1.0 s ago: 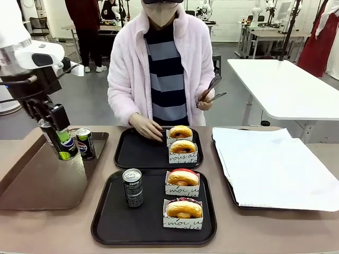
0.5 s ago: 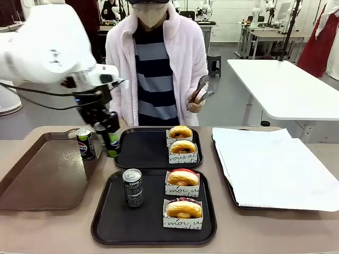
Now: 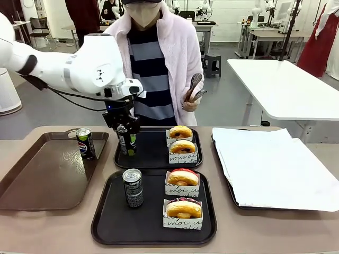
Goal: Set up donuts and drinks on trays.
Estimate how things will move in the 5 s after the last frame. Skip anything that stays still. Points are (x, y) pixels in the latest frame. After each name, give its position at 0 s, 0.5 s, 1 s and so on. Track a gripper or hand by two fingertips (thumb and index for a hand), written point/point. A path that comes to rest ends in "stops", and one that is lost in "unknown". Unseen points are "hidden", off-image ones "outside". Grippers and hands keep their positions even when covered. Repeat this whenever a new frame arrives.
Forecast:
metal serving tongs: (193, 92) (191, 94) (199, 95) (204, 98) stops
human hand on the right: (185, 97)/(184, 103) (183, 99)/(182, 105) (190, 100)/(189, 106) (194, 101)/(194, 106) stops
robot's left gripper: (132, 140)/(121, 137) (132, 141)/(121, 137) (132, 143)/(117, 137) (133, 141)/(115, 135) (133, 139)/(115, 133) (132, 124)/(109, 119) (121, 131)/(96, 126) (104, 132)/(78, 128) (59, 105)/(40, 118) (6, 95)/(4, 120) outside

